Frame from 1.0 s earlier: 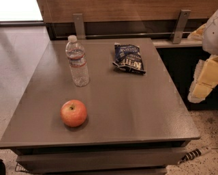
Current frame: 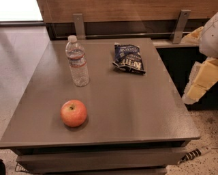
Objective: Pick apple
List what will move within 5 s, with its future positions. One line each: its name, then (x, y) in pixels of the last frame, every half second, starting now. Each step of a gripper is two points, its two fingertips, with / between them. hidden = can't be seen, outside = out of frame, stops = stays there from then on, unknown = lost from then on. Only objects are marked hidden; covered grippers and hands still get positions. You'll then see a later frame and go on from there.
robot gripper: (182, 41)/(186, 101) (165, 49)/(168, 107) (142, 56)/(145, 112) (126, 61)/(129, 117) (118, 64)/(121, 120) (114, 66)/(117, 121) (105, 69)/(107, 123) (93, 73)/(94, 129) (84, 79)/(84, 135) (78, 86)/(80, 142) (71, 95)/(71, 137)

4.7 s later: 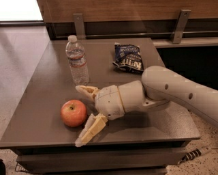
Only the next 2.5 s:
red apple: (74, 113) (72, 115) (70, 116) (69, 117) (71, 111) (73, 104)
robot gripper: (76, 88)/(78, 144) (68, 99)/(68, 134) (64, 103)/(64, 131) (63, 104)/(63, 132) (64, 98)/(65, 126) (65, 91)/(66, 120)

